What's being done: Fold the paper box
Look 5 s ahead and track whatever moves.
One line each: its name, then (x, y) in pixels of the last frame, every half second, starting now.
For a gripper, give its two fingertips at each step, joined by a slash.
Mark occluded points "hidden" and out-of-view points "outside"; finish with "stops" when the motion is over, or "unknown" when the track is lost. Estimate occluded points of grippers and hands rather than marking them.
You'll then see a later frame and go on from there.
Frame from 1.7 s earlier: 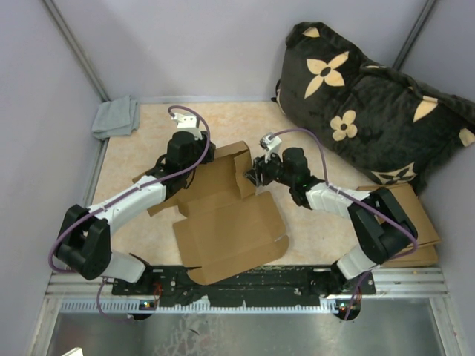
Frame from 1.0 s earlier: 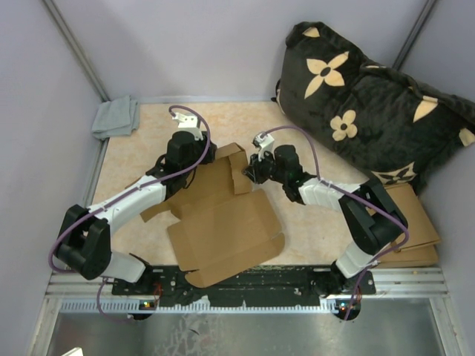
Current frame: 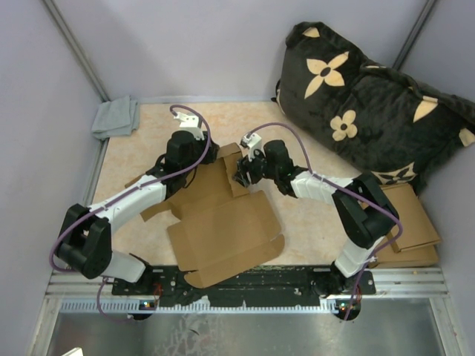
brown cardboard box: (215, 216) (215, 216) (216, 217) (216, 217) (216, 217) (216, 217) (216, 217) (228, 217) (227, 212) (244, 205) (252, 206)
robot's left gripper: (211, 146)/(219, 146) (213, 147)/(220, 147) (215, 150)/(221, 151) (216, 151)/(221, 151) (216, 151)/(221, 151) (216, 151)/(221, 151) (216, 151)/(221, 151) (216, 151)/(221, 151) (213, 151)/(218, 151) (183, 146)/(193, 145) (153, 144)/(159, 138)
robot's right gripper: (233, 177)/(242, 168) (236, 181)/(248, 170) (242, 187)/(256, 176) (244, 185)/(257, 174) (242, 187)/(254, 175) (244, 185)/(252, 178) (242, 181)/(251, 174) (245, 170)/(246, 169) (250, 167)/(250, 167) (288, 172)/(288, 172) (297, 175)/(298, 175)

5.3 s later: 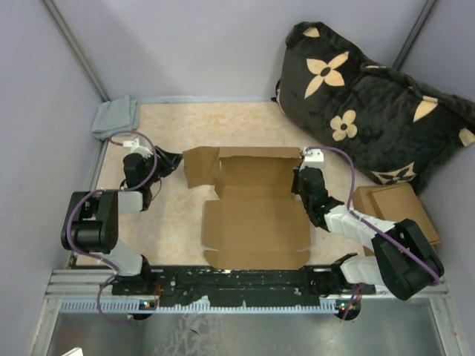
brown cardboard box: (252, 206) (255, 208) (254, 209) (253, 210) (250, 208) (247, 207) (244, 208) (241, 210) (237, 212) stops
robot's left gripper: (177, 158)/(183, 155) (200, 176)/(206, 176) (205, 182)/(212, 185) (207, 177)/(215, 179) (210, 174)/(218, 177) (214, 174)/(223, 177) (211, 171)/(211, 171) (210, 170)/(210, 170) (204, 172)/(204, 172) (195, 173)/(206, 173) (186, 171)/(200, 171)
robot's right gripper: (297, 175)/(297, 175) (296, 175)/(296, 175) (292, 176)/(293, 176) (291, 177)/(292, 177) (291, 177)/(292, 177) (290, 177)/(291, 177) (288, 179)/(288, 179) (287, 180)/(288, 180) (283, 182)/(284, 182) (282, 182)/(283, 182) (269, 178)/(283, 181)

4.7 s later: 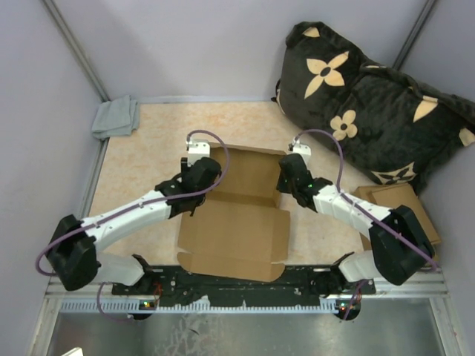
brown cardboard box: (236, 211) (237, 206) (238, 203) (238, 205) (236, 206) (224, 174) (209, 169) (213, 174) (215, 177) (221, 181) (224, 178)
robot's left gripper: (191, 174)/(204, 174) (182, 180)/(196, 179) (176, 182)/(190, 181) (176, 184)/(189, 183) (176, 183)/(189, 182) (175, 183)/(189, 182) (178, 183)/(192, 182) (177, 190)/(192, 188) (178, 186)/(193, 183) (183, 190)/(195, 188) (184, 193)/(198, 192)
robot's right gripper: (280, 181)/(282, 181) (264, 169)/(283, 171) (253, 128)/(273, 121) (243, 149)/(258, 139) (241, 155)/(252, 147) (272, 159)/(280, 158) (229, 218)/(246, 209) (243, 182)/(258, 178) (255, 189)/(257, 189) (259, 191)/(261, 190) (262, 190)/(264, 190)

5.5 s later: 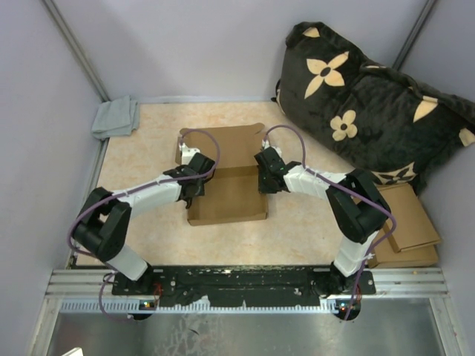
brown cardboard box: (225, 174) (225, 171) (226, 171) (225, 170) (225, 170) (225, 170) (223, 172) (223, 172) (223, 176) (224, 166) (227, 158)
robot's left gripper: (186, 189)/(195, 189) (189, 184)/(189, 184) (186, 186)/(193, 185) (165, 166)/(182, 160) (159, 151)/(173, 144) (164, 147)/(177, 141) (174, 150)/(183, 146) (181, 150)/(187, 147) (185, 151)/(185, 151) (187, 137)/(187, 137) (188, 130)/(188, 130)
robot's right gripper: (262, 190)/(264, 190) (261, 190)/(264, 190) (257, 190)/(268, 190) (264, 151)/(289, 154) (259, 124)/(281, 128) (263, 138)/(281, 142) (261, 149)/(265, 150) (259, 145)/(261, 146) (259, 145)/(264, 145) (262, 135)/(268, 135) (270, 131)/(271, 131)

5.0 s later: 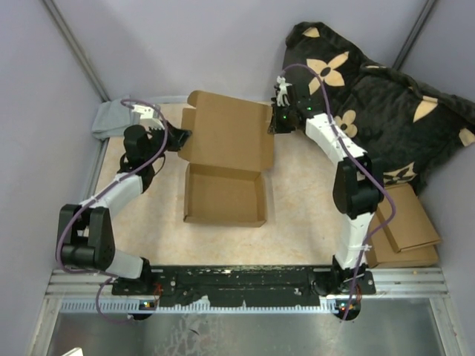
brown cardboard box: (226, 159) (236, 145) (234, 144) (231, 148) (228, 148) (229, 149) (231, 148) (232, 142) (230, 137) (229, 143) (227, 152)
robot's left gripper: (188, 130)/(188, 130) (176, 120)/(183, 120) (173, 114)/(181, 115) (176, 119)/(184, 119) (183, 122)/(184, 122) (186, 123)/(186, 123) (188, 125)/(188, 125) (191, 121)/(191, 121) (191, 107)/(191, 107) (191, 122)/(191, 122) (191, 135)/(191, 135)
robot's right gripper: (270, 131)/(270, 131) (280, 121)/(280, 121) (274, 118)/(274, 118) (271, 123)/(272, 123) (269, 124)/(273, 121) (271, 113)/(281, 108) (269, 124)/(272, 122) (270, 117)/(271, 117) (268, 105)/(268, 105) (263, 117)/(264, 117) (263, 131)/(264, 131)

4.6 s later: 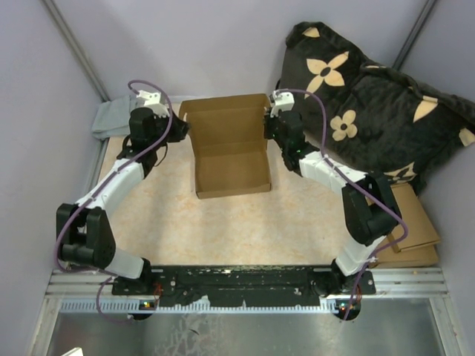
brown cardboard box: (229, 145) (227, 154) (226, 159) (230, 157) (228, 166) (227, 167) (227, 167) (229, 165) (232, 170) stops
robot's left gripper: (190, 125)/(190, 125) (192, 141)/(192, 140) (192, 151)/(192, 151) (197, 154)/(198, 154) (193, 184)/(198, 184) (184, 198)/(191, 196) (177, 180)/(191, 175) (191, 174)/(202, 170) (190, 179)/(202, 175) (181, 192)/(195, 188) (185, 197)/(199, 194)
robot's right gripper: (263, 120)/(263, 120) (263, 134)/(264, 134) (261, 136)/(262, 136) (261, 132)/(263, 132) (266, 182)/(278, 181) (281, 193)/(300, 194) (265, 168)/(286, 169) (249, 164)/(264, 165) (257, 166)/(274, 167) (265, 170)/(286, 170) (262, 189)/(283, 187)

